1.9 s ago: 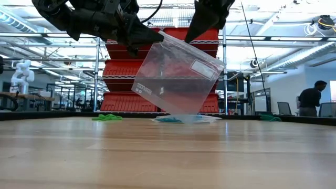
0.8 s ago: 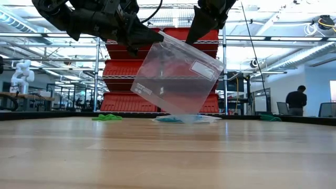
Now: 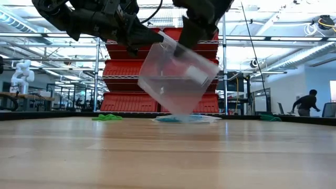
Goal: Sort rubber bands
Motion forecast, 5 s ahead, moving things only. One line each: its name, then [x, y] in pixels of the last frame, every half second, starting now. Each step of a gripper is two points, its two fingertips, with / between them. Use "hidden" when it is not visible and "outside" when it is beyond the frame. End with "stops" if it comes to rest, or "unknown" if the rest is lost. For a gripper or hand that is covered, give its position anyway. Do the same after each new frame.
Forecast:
clear plastic zip bag: [177, 75] [169, 76] [164, 76] [162, 74] [167, 75] [155, 64] [143, 55] [146, 56] [168, 74] [154, 69] [114, 45]
robot's left gripper: [163, 40]/[163, 40] [162, 42]/[162, 42] [162, 41]/[162, 41] [162, 40]/[162, 40] [163, 37]/[163, 37] [164, 29]/[164, 29] [165, 23]/[165, 23] [165, 19]/[165, 19] [162, 36]/[162, 36] [146, 31]/[146, 31] outside
robot's right gripper: [176, 55]/[176, 55] [174, 69]/[174, 69] [168, 63]/[168, 63] [158, 51]/[164, 57] [160, 52]/[160, 53] [153, 49]/[155, 51] [148, 39]/[154, 50] [148, 28]/[154, 44] [174, 19]/[177, 34] [182, 40]/[186, 48] [151, 69]/[156, 74]

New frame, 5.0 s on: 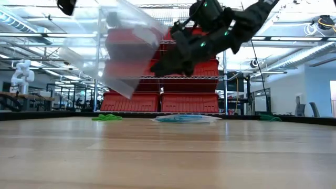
clear plastic zip bag: [114, 45] [80, 45] [72, 42] [80, 43] [89, 41] [96, 42] [104, 45] [111, 47] [111, 48] [111, 48] [107, 47]
green rubber band: [103, 118] [103, 118] [103, 118] [109, 110] [136, 57] [137, 35] [131, 24] [125, 13] [124, 18] [124, 6] [124, 18]
robot's left gripper: outside outside outside outside outside [89, 2]/[89, 2] [97, 10]/[97, 10] [100, 6]/[100, 5] stops
robot's right gripper: [151, 69]/[156, 74] [112, 89]/[121, 91] [105, 115]/[110, 115] [115, 105]/[115, 105] [144, 53]/[144, 53] [148, 7]/[148, 7] outside [133, 13]/[133, 13] [133, 13]/[133, 13] [133, 4]/[133, 4] [130, 18]/[130, 18]

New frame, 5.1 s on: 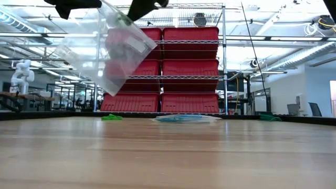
clear plastic zip bag: [106, 47] [107, 50] [111, 52] [111, 53] [111, 54] [111, 54] [111, 54] [111, 54] [111, 54] [111, 52] [108, 51]
green rubber band: [124, 20] [119, 21] [121, 29] [130, 10] [131, 12] [130, 16] [129, 20] [127, 23] [125, 34] [119, 57] [118, 70]
robot's left gripper: [101, 3]/[101, 3] [101, 7]/[101, 7] [103, 10]/[103, 10] [103, 12]/[103, 12] [103, 12]/[103, 12] [103, 12]/[103, 12] [103, 12]/[103, 12] [103, 12]/[103, 12] [103, 11]/[103, 11] [104, 12]/[104, 12] [102, 16]/[102, 16]
robot's right gripper: [129, 21]/[129, 21] [121, 19]/[122, 20] [121, 19]/[121, 19] outside [132, 0]/[132, 0] [130, 5]/[130, 5] [129, 17]/[129, 17] [128, 17]/[128, 17] [119, 22]/[119, 22] [113, 15]/[119, 22] [149, 11]/[151, 17]

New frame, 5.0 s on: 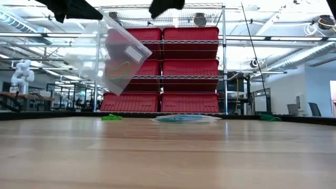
clear plastic zip bag: [108, 51] [96, 45] [88, 41] stops
green rubber band: [118, 70] [108, 61] [101, 57] stops
green rubber band: [112, 117] [112, 117] [112, 117] [112, 116] [116, 116] [134, 117] [161, 120] [164, 121] [170, 122] stops
green rubber band: [112, 118] [112, 118] [112, 118] [112, 118] [114, 119] [134, 121] [161, 125] [167, 126] [171, 125] stops
robot's left gripper: [102, 16]/[102, 16] [87, 7]/[87, 7] [80, 5]/[80, 5] stops
robot's right gripper: [149, 11]/[151, 17] [138, 63]/[142, 67] [107, 82]/[117, 85] [107, 114]/[118, 113] [113, 119]/[114, 119] [137, 111]/[137, 111] [162, 119]/[162, 118] [174, 121]/[173, 118] [193, 111]/[189, 109] [178, 127]/[175, 125] [176, 125]/[175, 124]

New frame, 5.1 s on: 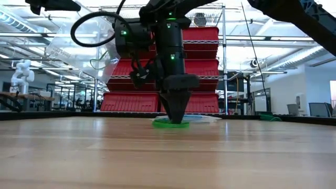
clear plastic zip bag: [87, 41] [88, 42] [88, 42] [88, 42] [91, 43] [97, 43] [103, 43] [108, 43] stops
green rubber band: [101, 59] [101, 60] [101, 60] [101, 60] [103, 61] [107, 61] [112, 60] [116, 60] [116, 61] [115, 63] [117, 65]
green rubber band: [171, 122] [176, 121] [177, 122] [181, 107] [154, 37] [136, 16] [123, 11] [113, 8] [117, 13] [121, 17] [123, 16]
robot's left gripper: [81, 7]/[81, 7] [82, 7]/[82, 7] [82, 7]/[82, 7] [82, 7]/[82, 7] [83, 7]/[83, 7] outside outside [99, 1]/[99, 1] [99, 1]/[99, 1] [101, 5]/[101, 5] [101, 7]/[101, 7]
robot's right gripper: [176, 124]/[175, 122] [208, 112]/[200, 110] [187, 114]/[181, 111] [190, 115]/[190, 115] [161, 50]/[161, 50] [122, 5]/[122, 5] [115, 10]/[115, 10] [113, 15]/[113, 15] [114, 18]/[118, 22] [113, 15]/[118, 20] [123, 5]/[123, 5]

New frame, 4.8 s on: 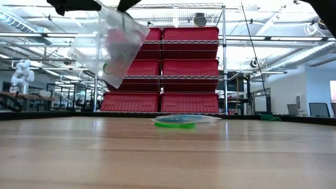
green rubber band: [115, 64] [119, 67] [120, 68] [120, 68] [120, 68] [120, 67] [120, 66] [117, 66] [115, 64] [121, 68] [120, 69]
green rubber band: [123, 20] [123, 10] [126, 2] [127, 5] [126, 10] [127, 17] [131, 26] [126, 24] [126, 19] [127, 43] [125, 48]
robot's right gripper: [121, 12]/[123, 12] outside outside outside outside [129, 8]/[129, 8] [126, 15]/[126, 15] [119, 15]/[120, 17] [119, 10]/[124, 18] outside/[119, 6] [175, 4]/[173, 17]

